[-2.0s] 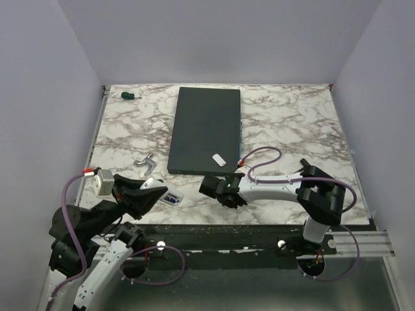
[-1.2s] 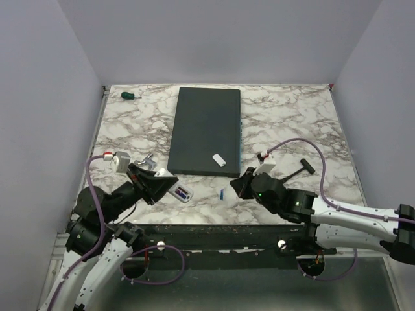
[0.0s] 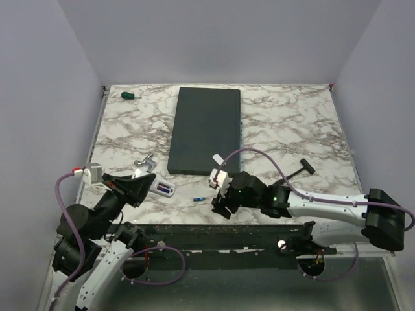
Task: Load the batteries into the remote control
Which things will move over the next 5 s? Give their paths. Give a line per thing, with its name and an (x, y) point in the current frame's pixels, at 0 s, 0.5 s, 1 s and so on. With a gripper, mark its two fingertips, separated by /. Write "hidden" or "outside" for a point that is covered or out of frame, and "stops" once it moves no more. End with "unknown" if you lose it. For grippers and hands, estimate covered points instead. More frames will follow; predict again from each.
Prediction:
white remote control: (154, 183) (150, 188) (146, 190) (145, 190) (144, 190) (143, 190) (143, 190) (142, 190) (141, 188) (152, 185) (185, 185)
blue battery: (199, 199) hidden hidden hidden hidden hidden hidden hidden hidden hidden (231, 181)
robot's left gripper: (150, 172)/(153, 173) (146, 177)/(149, 178) (143, 179)/(146, 179) (141, 179)/(145, 179) (140, 180)/(144, 180) (140, 180)/(143, 180) (139, 180)/(143, 180) (139, 179)/(142, 179) (136, 178)/(139, 178) (145, 172)/(147, 173) (189, 171)/(191, 172)
robot's right gripper: (212, 209)/(217, 196) (197, 204)/(198, 190) (198, 203)/(197, 194) (193, 201)/(192, 193) (194, 202)/(194, 196) (193, 201)/(192, 196) (193, 201)/(193, 196) (194, 199)/(194, 197) (195, 197)/(196, 195) (205, 177)/(206, 175) (227, 168)/(228, 167)

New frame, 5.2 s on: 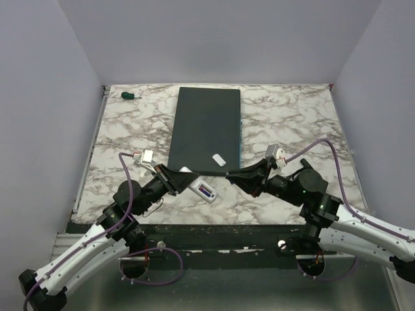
white remote control: (198, 185) (202, 183) (202, 184) (202, 185) (204, 187) (205, 188) stops
blue battery: (231, 181) (220, 186) (215, 188) (211, 190) (212, 193) (212, 195) stops
robot's left gripper: (196, 173)/(197, 173) (198, 171)/(199, 170) (200, 170)/(201, 170) (200, 172)/(202, 172) (202, 175)/(203, 174) (202, 176)/(203, 176) (203, 177)/(204, 177) stops
robot's right gripper: (227, 175)/(227, 173) (216, 180)/(216, 178) (208, 184)/(209, 182) (207, 185)/(207, 183) (206, 185)/(207, 183) (208, 190)/(209, 188) (209, 190)/(209, 188) (209, 189)/(209, 187) (209, 190)/(210, 186) (209, 192)/(210, 184) (210, 197)/(213, 181)

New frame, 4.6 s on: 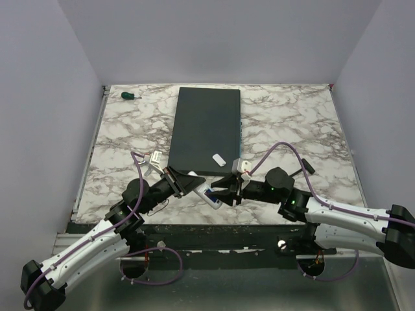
white remote control: (205, 190) (206, 191) (211, 200) (215, 206) stops
blue battery: (212, 195) (213, 196) (217, 206) (220, 212) stops
robot's left gripper: (203, 178)/(204, 178) (205, 179)/(206, 179) (212, 186)/(213, 185) (218, 194)/(220, 194) stops
robot's right gripper: (209, 192)/(211, 184) (211, 198)/(214, 181) (220, 202)/(221, 185) (229, 207)/(228, 196) (225, 212)/(223, 205) (221, 212)/(219, 205) (220, 212)/(218, 206) (219, 212)/(218, 207) (220, 215)/(218, 210) (219, 217)/(217, 211) (219, 214)/(216, 205)

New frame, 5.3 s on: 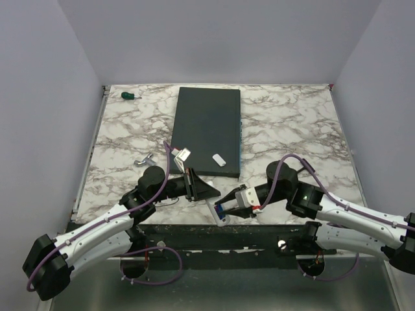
robot's right gripper: (218, 213)/(215, 205) (219, 213)/(217, 205) (219, 212)/(217, 205) (219, 211)/(218, 206) (219, 212)/(217, 208) (218, 213)/(217, 209) (217, 213)/(216, 209) (217, 213)/(215, 208) (220, 214)/(217, 204) (221, 215)/(217, 200) (224, 213)/(223, 194)

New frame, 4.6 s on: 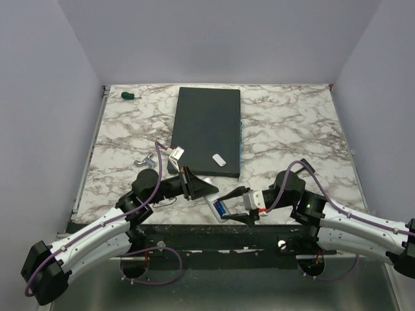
white remote control: (215, 200) (215, 200) (214, 199) (213, 198) (212, 198) (211, 198) (206, 201) (201, 204) (196, 207) (194, 207) (192, 207)
blue battery: (221, 208) (221, 208) (220, 206) (219, 205) (219, 205) (218, 205) (213, 208) (208, 210) (204, 212) (200, 212) (199, 212)
robot's left gripper: (217, 188)/(218, 188) (217, 187)/(218, 188) (215, 187)/(216, 187) (215, 186)/(216, 186) (215, 185)/(216, 185) (215, 185)/(216, 185) (214, 185)/(215, 185) (212, 186)/(213, 186) (196, 195)/(198, 195) (192, 195)/(194, 195) (191, 195)/(193, 194)
robot's right gripper: (221, 216)/(218, 199) (225, 211)/(224, 192) (217, 204)/(225, 188) (218, 205)/(224, 195) (216, 202)/(220, 196) (215, 202)/(217, 199) (215, 202)/(217, 199) (221, 192)/(228, 183) (220, 168)/(233, 161) (216, 171)/(230, 161) (216, 167)/(226, 159)

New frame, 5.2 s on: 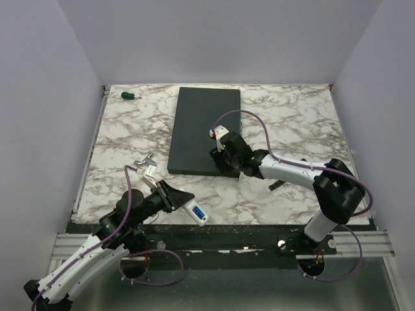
white remote control: (192, 207) (192, 207) (191, 208) (191, 207) (191, 207) (191, 206) (192, 205) (195, 197) (203, 187) (206, 183) (205, 183)
blue battery: (199, 212) (199, 212) (198, 213) (198, 212) (198, 211) (199, 211) (200, 210) (204, 201) (211, 190) (213, 186) hidden
white battery cover: hidden hidden hidden hidden hidden (217, 161) (219, 161) (228, 163) (230, 171) hidden hidden
robot's left gripper: (191, 195)/(193, 194) (191, 195)/(193, 195) (191, 196)/(192, 195) (191, 195)/(193, 194) (191, 195)/(193, 194) (192, 194)/(193, 194) (191, 194)/(193, 194) (192, 189)/(194, 189) (200, 177)/(201, 175) (202, 172)/(203, 170) (202, 172)/(203, 171)
robot's right gripper: (217, 165)/(226, 158) (217, 163)/(225, 157) (217, 163)/(224, 157) (217, 163)/(224, 158) (218, 164)/(224, 159) (219, 165)/(225, 161) (220, 166)/(225, 162) (228, 164)/(232, 160) (233, 179)/(237, 175) (223, 190)/(227, 186) (217, 189)/(221, 183)

